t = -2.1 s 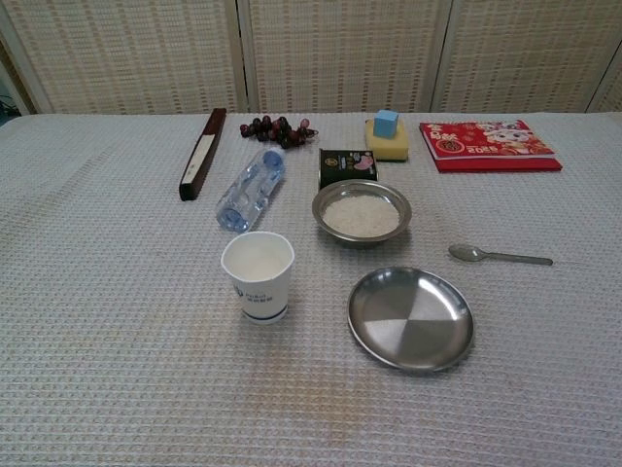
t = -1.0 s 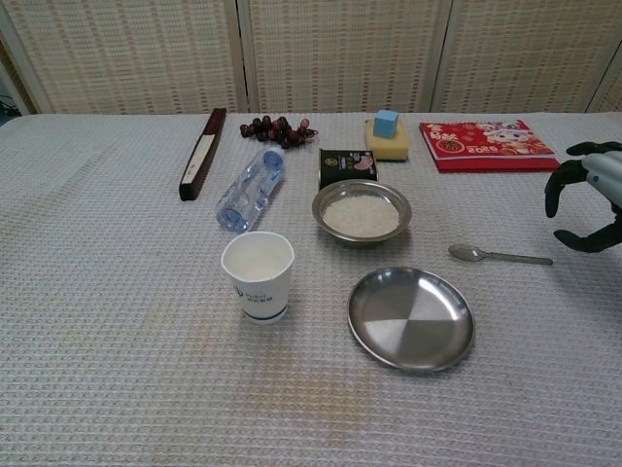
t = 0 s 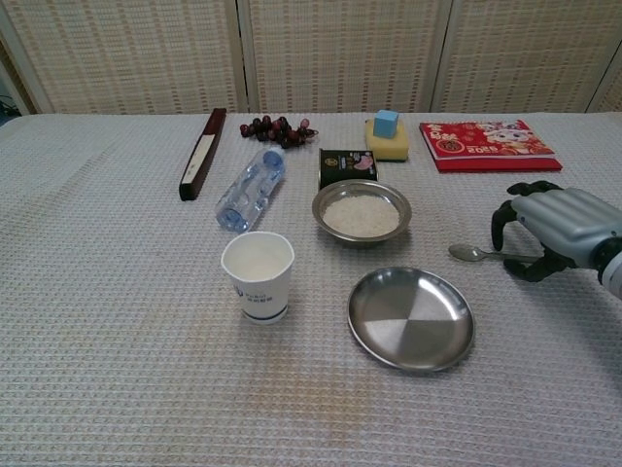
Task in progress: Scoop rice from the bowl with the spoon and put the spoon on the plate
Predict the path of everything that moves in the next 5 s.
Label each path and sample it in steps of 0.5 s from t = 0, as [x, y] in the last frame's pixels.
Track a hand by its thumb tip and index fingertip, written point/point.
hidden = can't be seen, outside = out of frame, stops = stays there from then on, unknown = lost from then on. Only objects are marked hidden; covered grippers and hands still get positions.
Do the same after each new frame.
metal spoon: [498, 256] [498, 256] [499, 257] [501, 258] [500, 252] [500, 246] [484, 204] [440, 175] [401, 183] [386, 203] [391, 210]
right robot hand: [505, 263]/[498, 249] [504, 263]/[499, 252] [502, 264]/[500, 254] [502, 264]/[501, 254] [502, 255]/[500, 247] [504, 252]/[502, 242] [489, 210]/[487, 200] [447, 179]/[442, 169] [410, 185]/[403, 176] [395, 206]/[388, 198] [396, 215]/[392, 206]

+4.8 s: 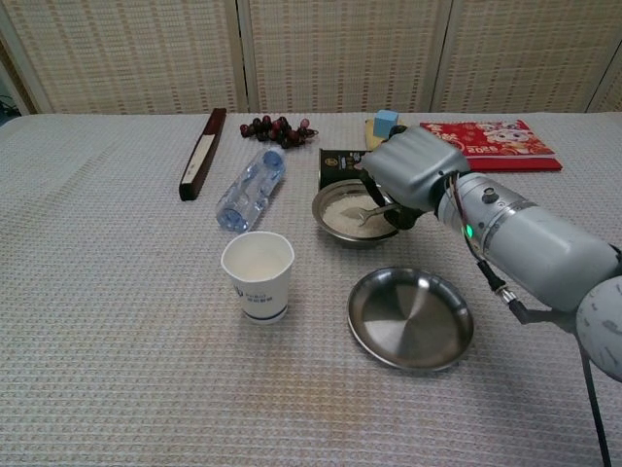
metal spoon: [380, 209] [407, 212] [381, 194] [344, 195] [301, 221] [288, 229] [284, 222] [306, 198] [368, 215] [408, 289] [409, 315]
right robot hand: [386, 214]/[381, 204] [411, 217]/[408, 208] [388, 198]/[384, 189] [352, 200]/[349, 190] [311, 224]/[306, 213] [303, 227]/[292, 218] [299, 220]/[288, 212] [321, 197]/[311, 188] [383, 216]/[374, 205] [422, 291]/[409, 277] [483, 283]/[456, 228]

